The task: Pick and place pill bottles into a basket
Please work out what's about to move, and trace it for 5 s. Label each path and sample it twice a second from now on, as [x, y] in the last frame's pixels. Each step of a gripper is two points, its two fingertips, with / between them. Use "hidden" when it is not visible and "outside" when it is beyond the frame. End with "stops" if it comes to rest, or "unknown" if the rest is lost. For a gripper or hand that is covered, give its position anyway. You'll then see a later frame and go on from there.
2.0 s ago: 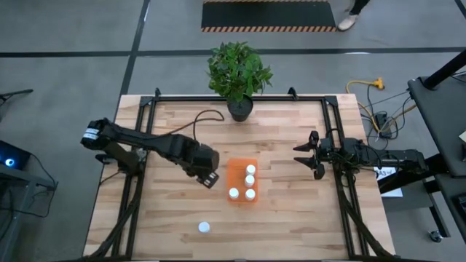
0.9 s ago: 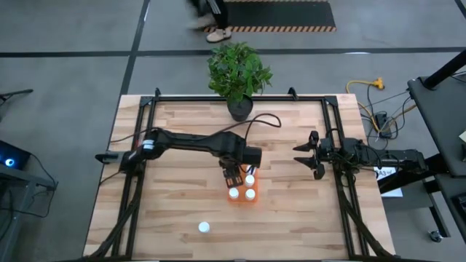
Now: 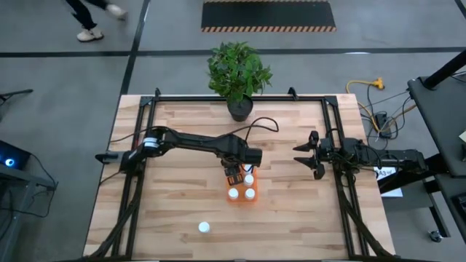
robot's left gripper: [231, 161]/[233, 167] [230, 160]/[232, 167] [230, 160]/[232, 167] [230, 160]/[232, 167] [230, 158]/[233, 168] [231, 158]/[234, 168] [230, 160]/[235, 170] [222, 167]/[230, 175] [213, 189]/[224, 195] [205, 205]/[216, 211] [202, 222]/[213, 227]

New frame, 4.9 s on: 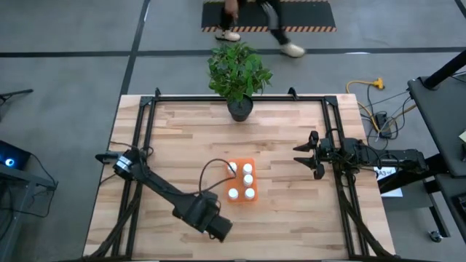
robot's left gripper: [202, 219]/[213, 224] [199, 228]/[210, 233] [202, 230]/[212, 234] [201, 229]/[212, 234] [205, 228]/[211, 232] [214, 225]/[218, 230] [224, 207]/[227, 213] [231, 188]/[234, 194] [229, 175]/[231, 182] [229, 170]/[231, 177] [233, 173]/[235, 179]

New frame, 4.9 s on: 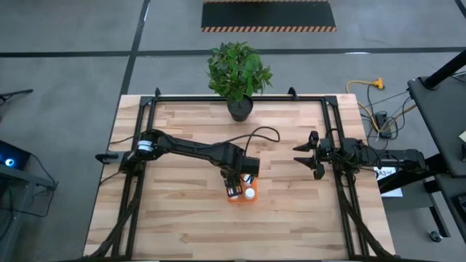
robot's left gripper: [233, 172]/[235, 179] [235, 173]/[236, 180] [234, 173]/[236, 180] [234, 173]/[236, 181] [234, 172]/[236, 182] [235, 171]/[237, 181] [245, 175]/[244, 186] [233, 161]/[232, 172] [209, 152]/[209, 162] [191, 144]/[189, 154] [169, 131]/[167, 139]

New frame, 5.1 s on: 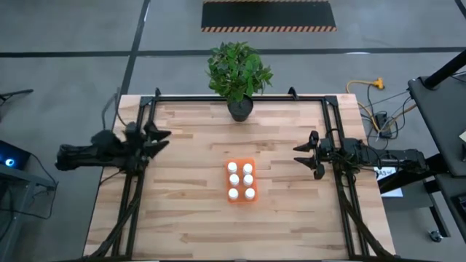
robot's left gripper: [170, 132]/[168, 140] [158, 126]/[155, 135] [169, 141]/[165, 151] [183, 151]/[180, 161] [186, 155]/[184, 164] stops

